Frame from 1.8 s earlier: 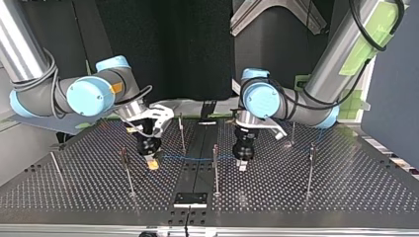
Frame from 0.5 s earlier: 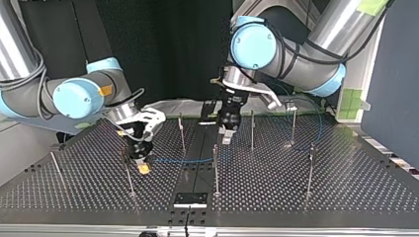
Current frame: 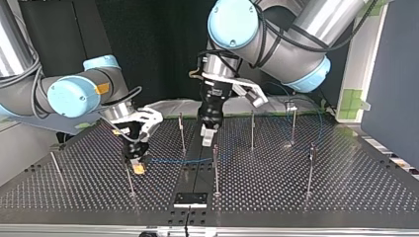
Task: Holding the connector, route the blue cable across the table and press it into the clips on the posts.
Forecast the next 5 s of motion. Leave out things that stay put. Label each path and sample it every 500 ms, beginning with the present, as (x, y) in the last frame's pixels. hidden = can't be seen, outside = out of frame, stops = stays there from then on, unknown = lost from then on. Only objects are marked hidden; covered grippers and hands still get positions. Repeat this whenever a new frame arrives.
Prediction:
blue cable with connector: (230, 144) (230, 144) (230, 144) (230, 144) (230, 144) (230, 144) (231, 141) (232, 139) (233, 136) (233, 133) (233, 131)
robot's left gripper: (206, 140) (191, 131) (193, 147) (188, 164) (188, 166) (191, 161) (192, 160) (194, 149) (197, 138) (201, 129) (204, 114)
robot's right gripper: (144, 163) (143, 163) (143, 163) (143, 163) (143, 164) (142, 164) (143, 164) (150, 152) (155, 133) (155, 122) (158, 115)

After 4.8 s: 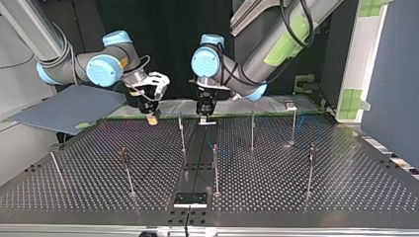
blue cable with connector: (233, 132) (233, 131) (233, 131) (232, 131) (231, 130) (230, 132) (228, 133) (226, 134) (224, 133) (222, 133) (221, 133)
robot's left gripper: (203, 121) (204, 109) (199, 117) (199, 121) (193, 114) (192, 119) (199, 136) (199, 130) (193, 126) (179, 110) (164, 107)
robot's right gripper: (156, 117) (159, 113) (156, 116) (153, 119) (152, 120) (151, 121) (142, 125) (139, 125) (135, 124) (130, 124) (127, 125)

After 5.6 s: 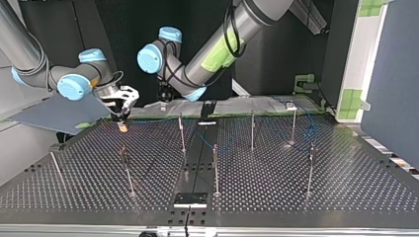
blue cable with connector: (221, 133) (221, 133) (220, 133) (220, 133) (218, 134) (216, 135) (213, 136) (210, 138) stops
robot's left gripper: (165, 106) (161, 116) (162, 122) (165, 120) (161, 123) (160, 128) (154, 130) (146, 132) (143, 134) (147, 144) (150, 159)
robot's right gripper: (127, 124) (127, 124) (127, 125) (126, 125) (123, 128) (117, 134) (111, 143) (102, 153) stops

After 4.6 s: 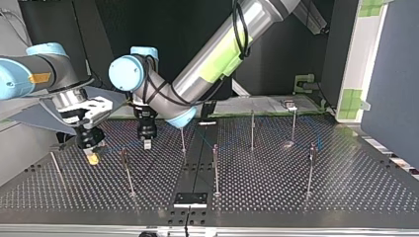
robot's left gripper: (148, 148) (151, 161) (153, 163) (152, 156) (144, 146) (147, 149) (164, 156) (170, 157) (185, 155) (192, 142) (197, 126)

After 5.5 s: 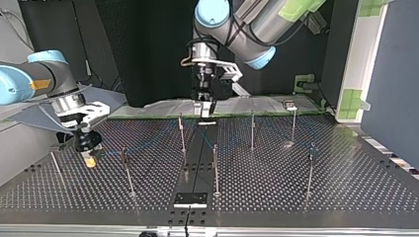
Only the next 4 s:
robot's left gripper: (202, 114) (209, 100) (216, 89) (223, 78) (231, 66) (234, 62) stops

